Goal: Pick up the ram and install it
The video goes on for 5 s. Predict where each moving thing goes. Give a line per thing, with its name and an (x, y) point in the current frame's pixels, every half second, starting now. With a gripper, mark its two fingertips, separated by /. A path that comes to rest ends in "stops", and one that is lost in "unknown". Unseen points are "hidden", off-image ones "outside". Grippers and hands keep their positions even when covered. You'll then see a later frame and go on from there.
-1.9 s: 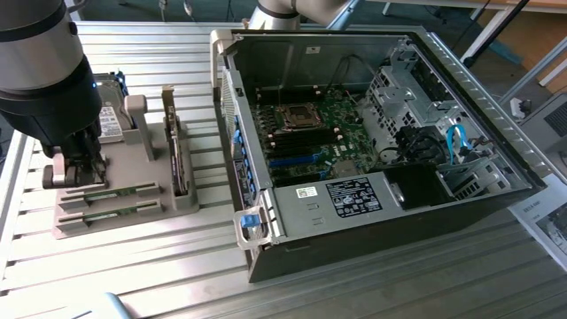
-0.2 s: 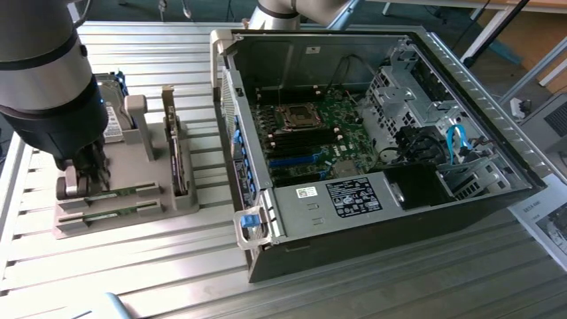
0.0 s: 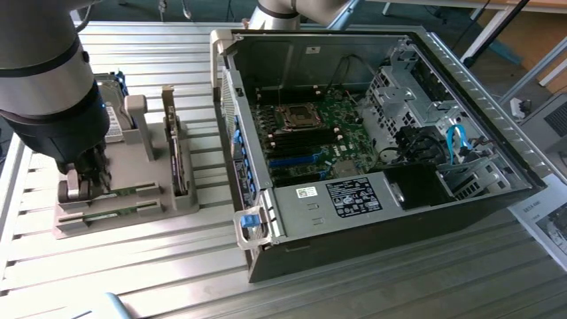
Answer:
black robot gripper: (94, 197)/(97, 185) (96, 205)/(98, 193) (99, 208)/(102, 197) (103, 211)/(105, 201) (106, 215)/(109, 204) stops

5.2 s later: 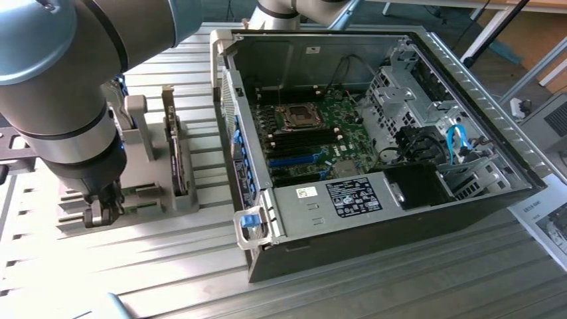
black robot gripper: (110, 217)/(112, 206) (111, 217)/(113, 207) (112, 217)/(113, 208) (112, 216)/(113, 209) (112, 214)/(113, 211) (112, 214)/(112, 211) (112, 213)/(112, 211) (111, 213)/(112, 210) (110, 212)/(111, 209) (109, 210)/(109, 207) (106, 205)/(107, 202)

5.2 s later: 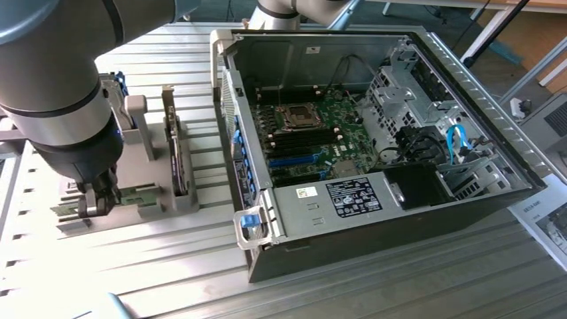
green RAM stick: (104, 203) (100, 198) (96, 193) (93, 187) (89, 183) (86, 177) (81, 169) (72, 157) (67, 149) (64, 142) (64, 138)
black robot gripper: (105, 203)/(106, 200) (102, 198)/(103, 195) (98, 192)/(99, 189) (94, 187)/(95, 184) (91, 182)/(92, 179) (88, 175)/(89, 173) (82, 167)/(83, 164) (74, 154)/(75, 151) (69, 145)/(70, 142) (66, 138)/(67, 135) (66, 134)/(67, 131)

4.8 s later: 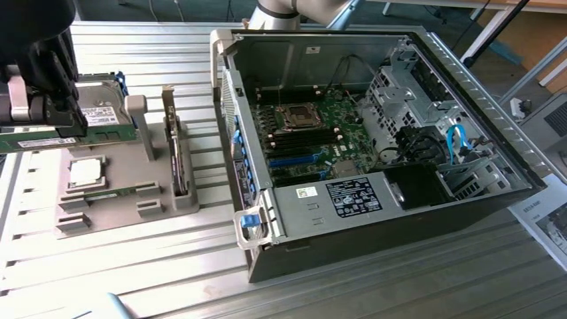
green RAM stick: (62, 138) (70, 138) (84, 138) (103, 137) (123, 138) (143, 138) (165, 139) (189, 140) (214, 141) (241, 141) (262, 142)
black robot gripper: (64, 134)/(65, 131) (73, 134)/(74, 131) (88, 134)/(89, 131) (109, 134)/(110, 131) (131, 134)/(131, 131) (152, 135)/(153, 132) (175, 136)/(175, 133) (201, 137)/(201, 134) (227, 138)/(227, 135) (253, 139)/(253, 136) (274, 139)/(274, 136)

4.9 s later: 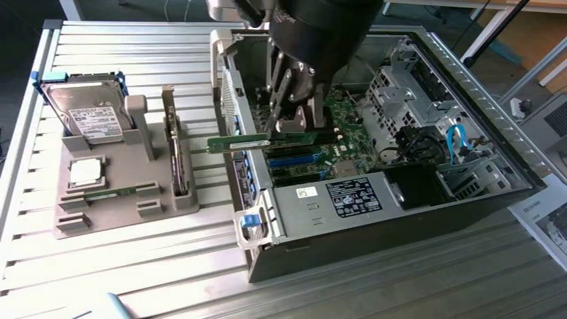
green RAM stick: (262, 142) (277, 141) (294, 141) (308, 141) (320, 140) (324, 140) (327, 140) (330, 140) (334, 140) (336, 138) (338, 135)
black robot gripper: (274, 139)/(274, 136) (288, 139)/(288, 136) (305, 138)/(305, 136) (320, 138)/(320, 135) (333, 137)/(333, 135) (336, 137)/(336, 135) (340, 137)/(340, 135) (342, 137)/(342, 134) (345, 137)/(345, 134) (348, 135)/(348, 132) (350, 132)/(350, 129)

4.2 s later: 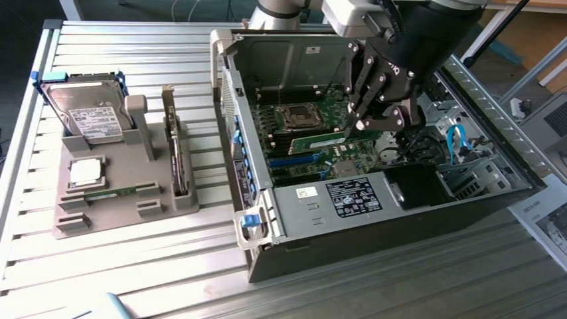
green RAM stick: (335, 140) (337, 137) (339, 134) (342, 131) (344, 128) (344, 122) (344, 114) (343, 108) (341, 102) (339, 96) (338, 93)
black robot gripper: (346, 136)/(346, 134) (348, 133)/(348, 131) (350, 130)/(350, 128) (352, 127)/(352, 125) (354, 124)/(354, 122) (355, 119)/(355, 116) (353, 112)/(353, 109) (352, 105)/(352, 102) (350, 99)/(350, 97) (348, 93)/(348, 90) (346, 90)/(346, 87)

